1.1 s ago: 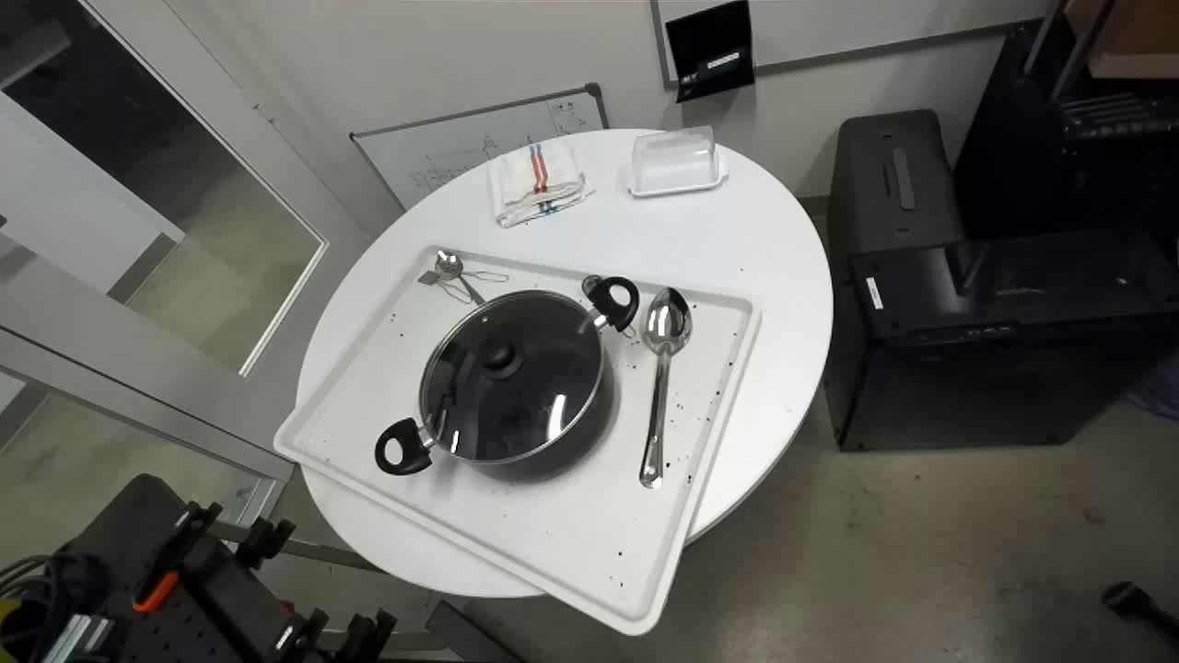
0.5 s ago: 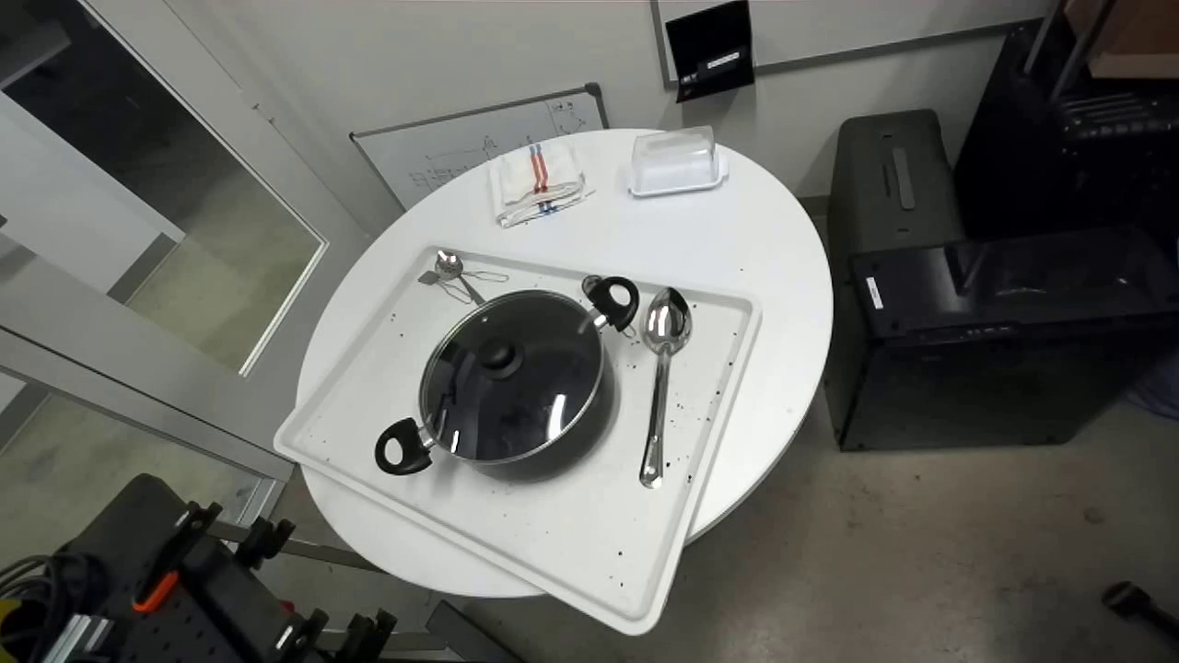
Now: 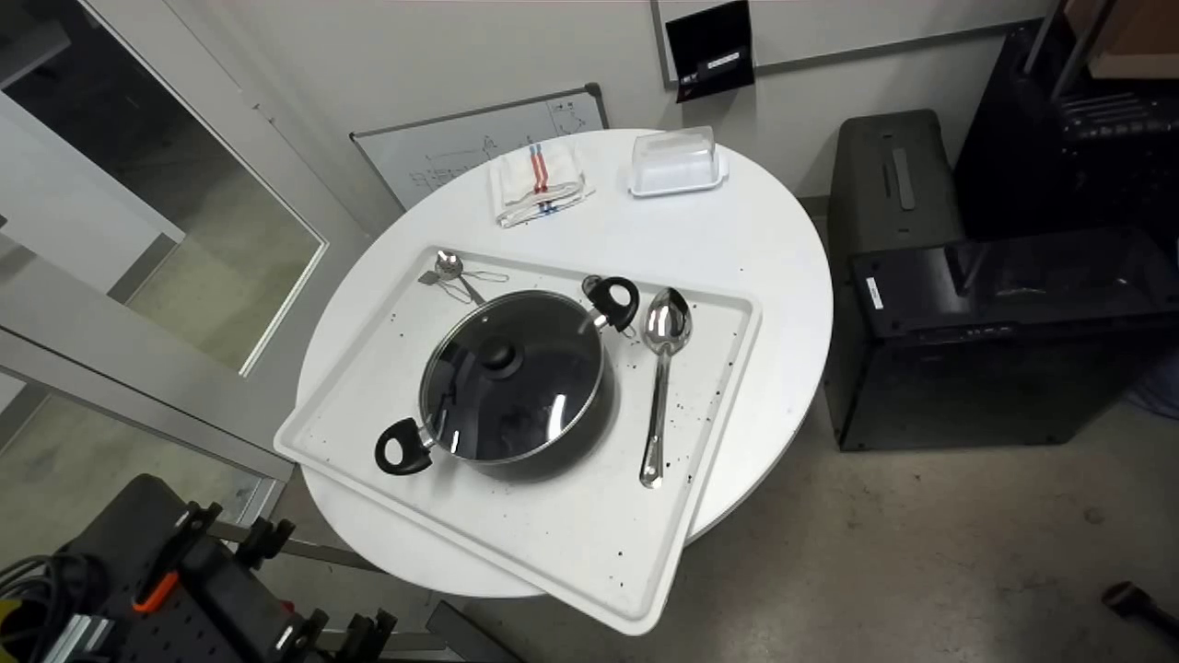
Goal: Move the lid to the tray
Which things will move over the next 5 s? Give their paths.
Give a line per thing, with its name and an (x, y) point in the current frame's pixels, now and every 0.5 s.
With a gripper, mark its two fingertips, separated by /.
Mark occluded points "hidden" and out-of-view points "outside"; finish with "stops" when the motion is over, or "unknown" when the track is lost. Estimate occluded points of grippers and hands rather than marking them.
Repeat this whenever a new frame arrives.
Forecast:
gripper: outside outside/(35, 20) (273, 134)/(216, 132) (399, 244)/(333, 235) (475, 300)/(411, 291) (502, 331)/(440, 322) (516, 343)/(455, 333) (521, 359)/(459, 350) (519, 362)/(475, 356) (513, 361)/(482, 357) (509, 352)/(476, 349)

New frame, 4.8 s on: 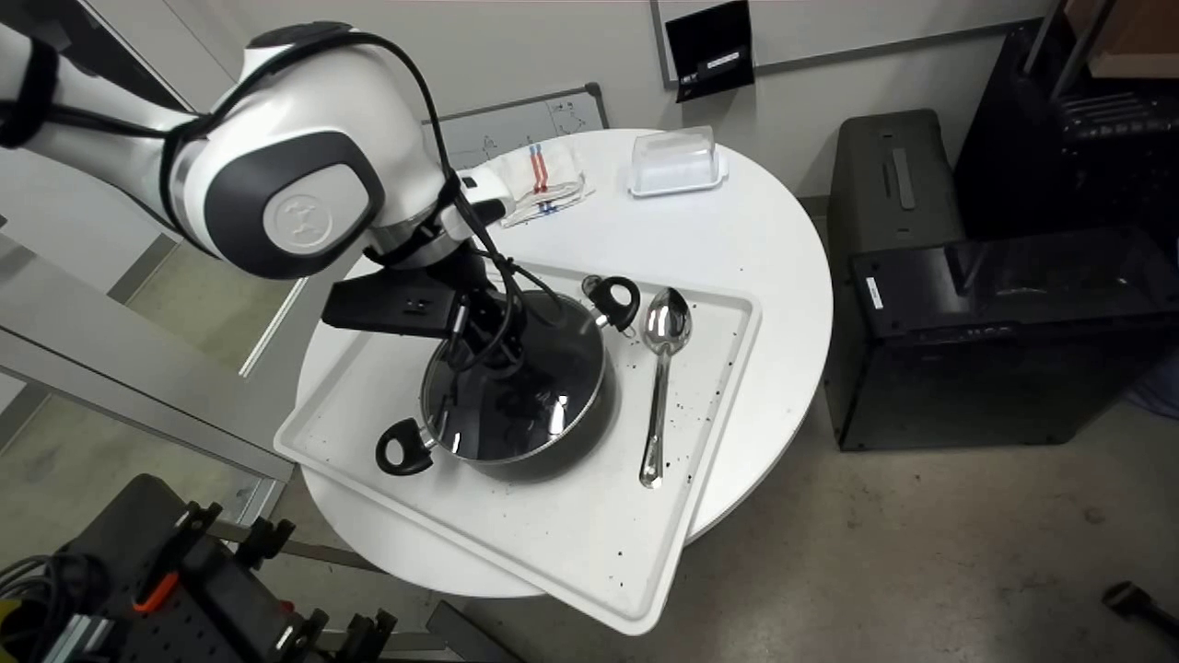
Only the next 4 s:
glass lid with black knob: (512, 374) (464, 356) (417, 339) (373, 323) (381, 327) (389, 333) (399, 348) (408, 364) (416, 378)
gripper: (513, 360)/(481, 357) (486, 326)/(452, 326) (431, 307)/(396, 313) (370, 295)/(337, 308) (360, 301)/(331, 318) (391, 311)/(365, 328) (410, 345)/(385, 361) (414, 355)/(391, 373) (417, 345)/(377, 375)

